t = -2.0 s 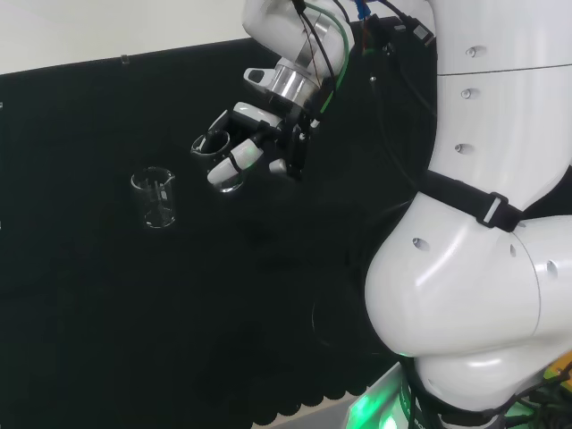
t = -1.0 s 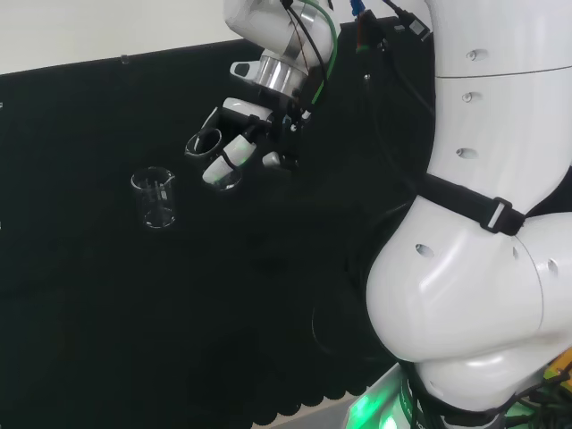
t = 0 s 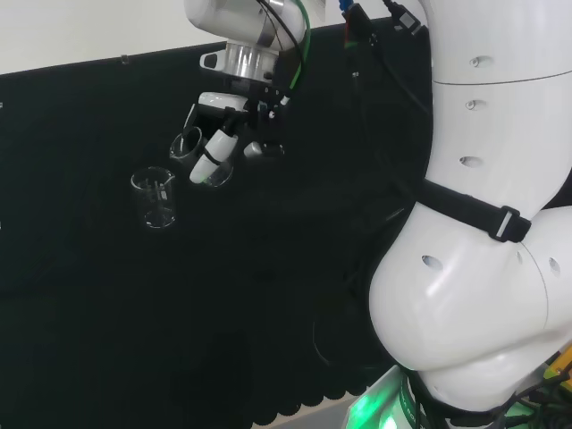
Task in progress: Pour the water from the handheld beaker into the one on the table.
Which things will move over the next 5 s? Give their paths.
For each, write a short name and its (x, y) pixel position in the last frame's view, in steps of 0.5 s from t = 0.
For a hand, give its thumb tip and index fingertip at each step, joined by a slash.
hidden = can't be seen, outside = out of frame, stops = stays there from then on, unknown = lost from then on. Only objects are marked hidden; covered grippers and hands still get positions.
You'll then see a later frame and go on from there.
clear glass beaker: (202, 157) (196, 158) (192, 159) (189, 160) (188, 161) (196, 159) (189, 155) (188, 158) (183, 158) (179, 161) (182, 164)
robot hand: (196, 177)/(181, 146) (190, 178)/(175, 147) (186, 180)/(171, 149) (183, 182)/(168, 150) (183, 183)/(167, 151) (192, 181)/(176, 149) (185, 177)/(169, 146) (184, 181)/(167, 149) (178, 181)/(162, 149) (175, 184)/(159, 152) (177, 187)/(162, 155)

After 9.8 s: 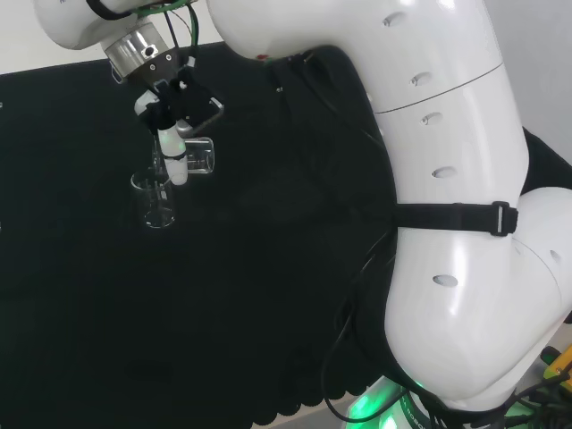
clear glass beaker: (183, 156) (181, 157) (180, 157) (176, 157) (174, 157) (173, 156) stops
robot hand: (179, 180)/(161, 149) (177, 181)/(159, 151) (176, 182)/(158, 151) (173, 182)/(154, 151) (172, 181)/(152, 151) (170, 181)/(151, 150) stops

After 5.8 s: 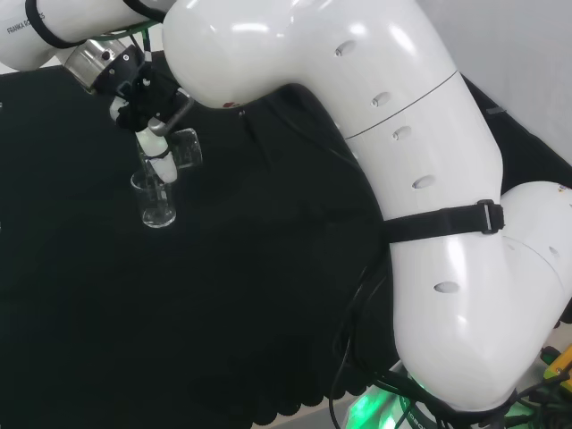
clear glass beaker: (170, 152) (168, 151) (167, 150) (168, 150) (169, 149) (168, 148) (168, 146) (168, 145) (172, 143) (176, 137) (178, 134)
robot hand: (170, 177)/(147, 148) (169, 176)/(146, 148) (169, 175)/(146, 147) (170, 176)/(146, 147) (171, 175)/(147, 147) (170, 174)/(147, 145) (170, 172)/(146, 143) (170, 171)/(147, 142) (171, 168)/(151, 138) (171, 162)/(155, 131) (171, 158)/(156, 126)

